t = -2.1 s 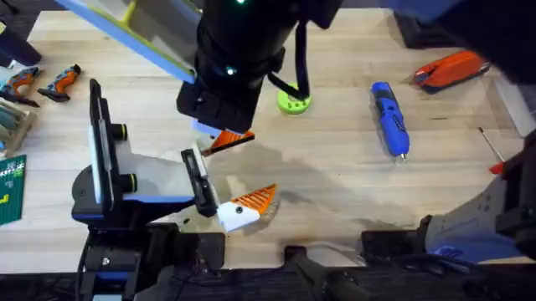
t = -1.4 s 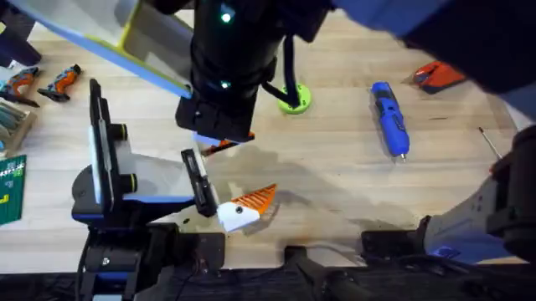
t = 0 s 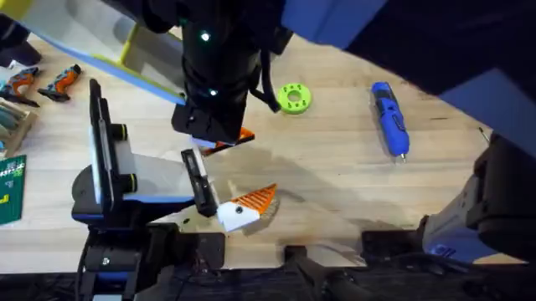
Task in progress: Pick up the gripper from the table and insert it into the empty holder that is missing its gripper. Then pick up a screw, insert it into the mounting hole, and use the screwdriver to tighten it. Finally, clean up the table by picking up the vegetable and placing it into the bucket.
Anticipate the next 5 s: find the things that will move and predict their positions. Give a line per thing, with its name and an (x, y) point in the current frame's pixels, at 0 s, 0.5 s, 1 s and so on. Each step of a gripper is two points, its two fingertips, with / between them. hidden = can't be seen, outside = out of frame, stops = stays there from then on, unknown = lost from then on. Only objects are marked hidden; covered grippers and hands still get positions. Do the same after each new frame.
right gripper: (211, 135)/(215, 133) (211, 135)/(215, 134) (211, 135)/(215, 134) (211, 135)/(215, 134) (211, 136)/(215, 134) (208, 151)/(217, 122) (212, 122)/(236, 78) (258, 79)/(297, 37) (340, 89)/(392, 71) (392, 95)/(444, 96) (402, 94)/(452, 99)

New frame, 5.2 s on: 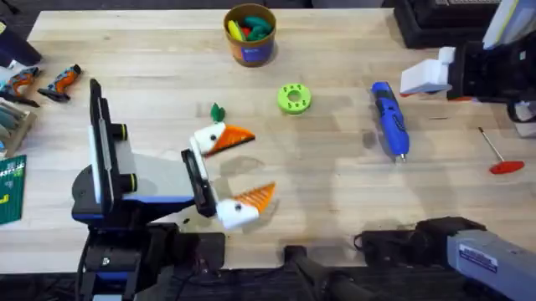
small black screw: (214, 138) (217, 149) (221, 161) stops
left gripper: (255, 137)/(276, 182) (260, 147)/(271, 171) (265, 157)/(265, 160) stops
right gripper: (402, 94)/(451, 100) (397, 98)/(449, 102) (392, 101)/(447, 104) (378, 106)/(430, 105) (370, 110)/(418, 105) (364, 115)/(411, 108) (362, 117)/(408, 109) (361, 118)/(407, 110) stops

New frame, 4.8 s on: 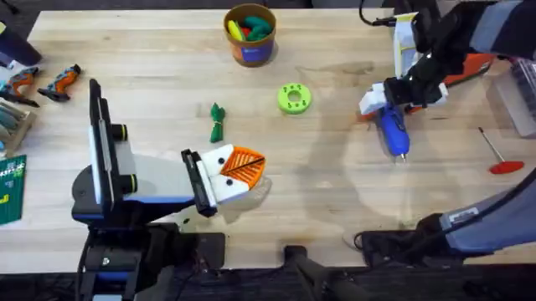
blue electric screwdriver: (390, 120) (390, 120) (391, 120) (391, 119) (389, 89) (387, 41) hidden (296, 7) (267, 32) (245, 52) (227, 68)
right gripper: (361, 120)/(406, 112) (365, 119)/(402, 112) (368, 117)/(400, 111) (373, 115)/(398, 110) (376, 85)/(399, 82) (377, 38)/(400, 37) outside (292, 0)/(307, 0) (265, 2)/(277, 0) (239, 41)/(252, 22) (214, 88)/(231, 50)

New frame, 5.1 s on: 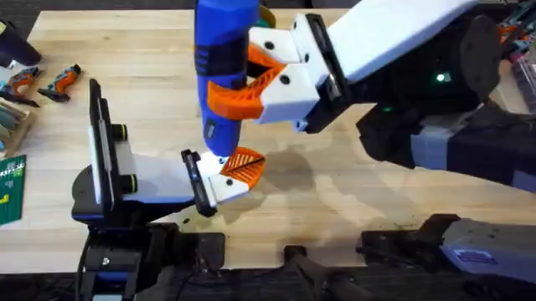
blue electric screwdriver: (223, 71) (220, 77) (216, 80) (213, 83) (211, 84) (211, 84) (208, 89) (208, 90) (211, 88) (211, 92) (210, 93)
right gripper: (209, 98)/(227, 55) (206, 103)/(223, 60) (203, 107)/(219, 63) (200, 110)/(217, 66) (199, 111)/(215, 67) (199, 111)/(215, 67) (196, 117)/(213, 70) (196, 116)/(212, 70) (199, 117)/(217, 71) (200, 123)/(216, 75) (199, 124)/(215, 76)

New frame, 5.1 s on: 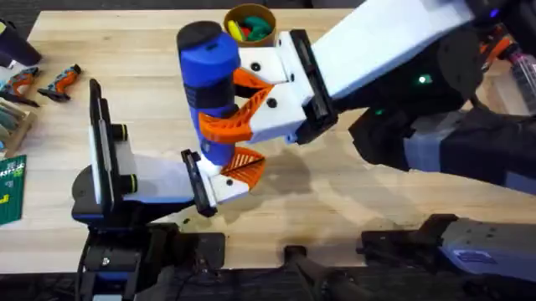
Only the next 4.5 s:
blue electric screwdriver: (210, 94) (210, 95) (210, 96) (211, 96) (209, 67) (276, 37) (368, 48) (382, 84) (375, 92) (373, 91)
small black screw: hidden hidden hidden hidden (222, 162) (222, 162) (222, 162) (222, 162) (220, 156) (212, 139)
left gripper: (265, 157)/(265, 160) (265, 157)/(266, 160) (265, 158)/(266, 160) (266, 159)/(267, 161) (266, 160)/(267, 162) (266, 160)/(267, 162) (266, 160)/(267, 162) (266, 160)/(267, 162) (263, 154)/(269, 170) (255, 137)/(273, 176)
right gripper: (199, 124)/(215, 76) (199, 125)/(215, 77) (199, 126)/(214, 78) (200, 127)/(215, 78) (194, 86)/(211, 35) (263, 15)/(284, 2) (350, 39)/(373, 31) (365, 89)/(378, 75) (356, 108)/(372, 77) (354, 84)/(383, 56)

